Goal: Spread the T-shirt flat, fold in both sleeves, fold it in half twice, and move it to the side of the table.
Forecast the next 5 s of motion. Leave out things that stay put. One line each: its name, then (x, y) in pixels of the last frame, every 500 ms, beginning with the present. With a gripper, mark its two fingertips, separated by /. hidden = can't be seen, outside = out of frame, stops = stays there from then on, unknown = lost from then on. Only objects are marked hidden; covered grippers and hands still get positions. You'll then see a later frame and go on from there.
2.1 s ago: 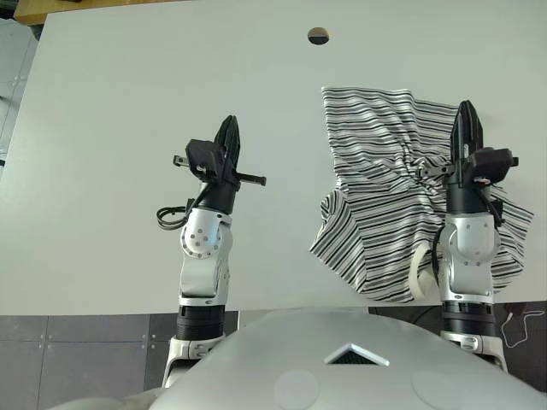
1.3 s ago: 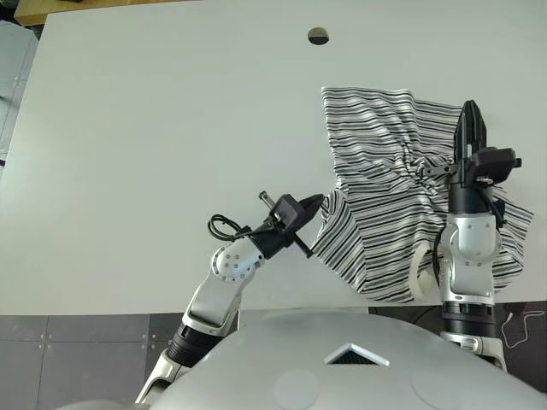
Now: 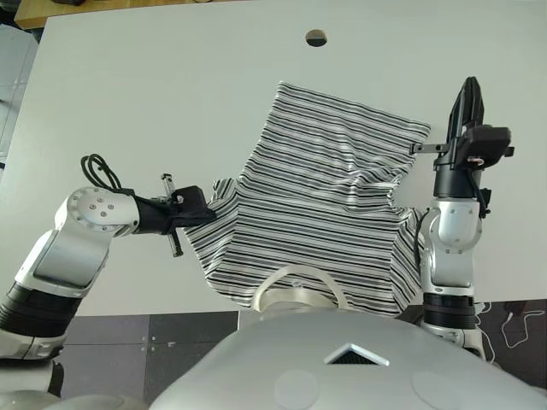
black-and-white striped T-shirt: (317, 208) (317, 208) (310, 200) (299, 188) (292, 183) (294, 184) (294, 184) (297, 182) (299, 181) (308, 182) (311, 182)
left gripper: (215, 213)/(216, 217) (300, 120)/(301, 124) (283, 99)/(283, 103) (241, 96)/(244, 103) (208, 102)/(216, 118) (172, 207)/(177, 221) (177, 231)/(180, 238) (198, 228)/(201, 234) (220, 225)/(221, 230) (270, 227)/(272, 235) (291, 219)/(295, 229)
right gripper: (469, 77)/(474, 77) (448, 80)/(453, 80) (435, 85)/(440, 85) (433, 86)/(438, 85) (439, 86)/(444, 86) (456, 98)/(461, 98) (460, 102)/(465, 102) (460, 103)/(466, 103) (461, 104)/(467, 104) (439, 164)/(457, 158) (425, 195)/(443, 186)

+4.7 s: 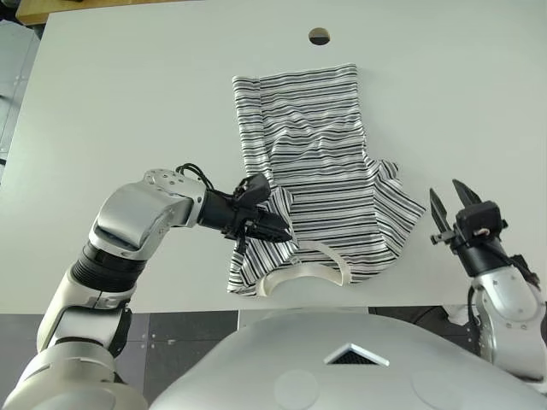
black-and-white striped T-shirt: (311, 182) (311, 182) (310, 182) (306, 181) (301, 180) (300, 181) (301, 181) (302, 181) (303, 174) (305, 163) (306, 154)
left gripper: (290, 227)/(292, 237) (292, 213)/(296, 223) (295, 199)/(300, 210) (291, 194)/(295, 202) (283, 192)/(287, 200) (267, 194)/(273, 214) (262, 216)/(260, 237) (257, 238)/(247, 261) (253, 216)/(244, 234) (250, 164)/(247, 175) (248, 127)/(249, 134)
right gripper: (431, 188)/(453, 179) (421, 200)/(436, 191) (411, 211)/(420, 203) (377, 217)/(382, 208) (341, 224)/(346, 213) (329, 244)/(339, 219) (342, 254)/(348, 231) (355, 263)/(357, 242) (363, 235)/(365, 217) (369, 180)/(372, 167) (366, 129)/(369, 120)

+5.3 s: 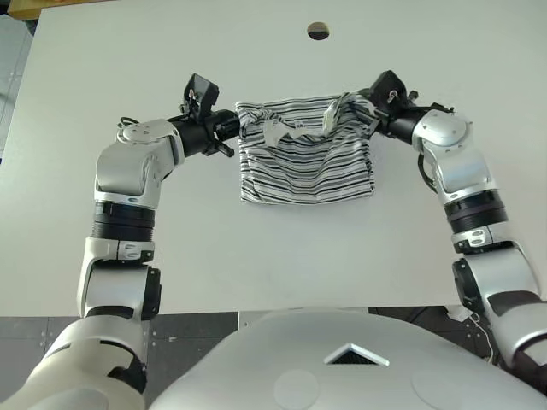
black-and-white striped T-shirt: (306, 151) (303, 146) (303, 147) (306, 156) (304, 172) (299, 188) (294, 200) (295, 199) (296, 203) (302, 197) (311, 184)
left gripper: (247, 120)/(248, 126) (211, 73)/(221, 79) (277, 153)/(278, 157) (270, 190)/(271, 195) (251, 195)/(251, 204) (240, 210)/(238, 225) (234, 223)/(231, 245) (250, 233)/(244, 257) (249, 241)/(246, 252) (253, 209)/(252, 215) (260, 150)/(260, 157)
right gripper: (356, 102)/(359, 93) (372, 78)/(377, 72) (355, 101)/(358, 97) (361, 153)/(363, 148) (366, 198)/(368, 189) (364, 233)/(365, 218) (357, 262)/(357, 240) (334, 259)/(332, 233) (336, 257)/(336, 245) (343, 233)/(344, 226) (355, 193)/(357, 185)

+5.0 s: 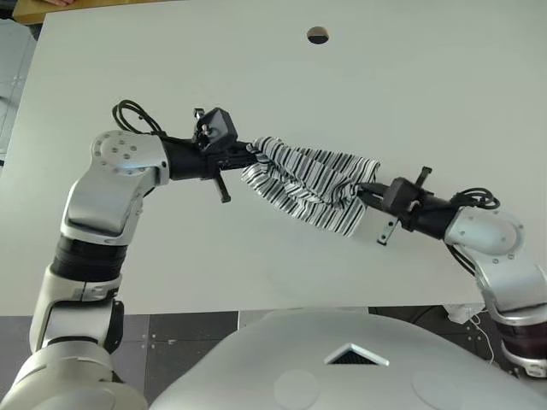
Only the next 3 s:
black-and-white striped T-shirt: (311, 184) (309, 177) (307, 170) (346, 151) (394, 130) (422, 118) (421, 119)
left gripper: (260, 150)/(260, 157) (251, 108)/(254, 114) (243, 66)/(247, 70) (233, 60)/(238, 63) (222, 61)/(228, 64) (197, 63)/(203, 65) (150, 66)/(156, 67)
right gripper: (355, 193)/(357, 185) (338, 170)/(341, 164) (322, 146)/(325, 142) (382, 102)/(387, 100) (462, 53)/(467, 52) (511, 44)/(517, 44) (516, 94)/(522, 94)

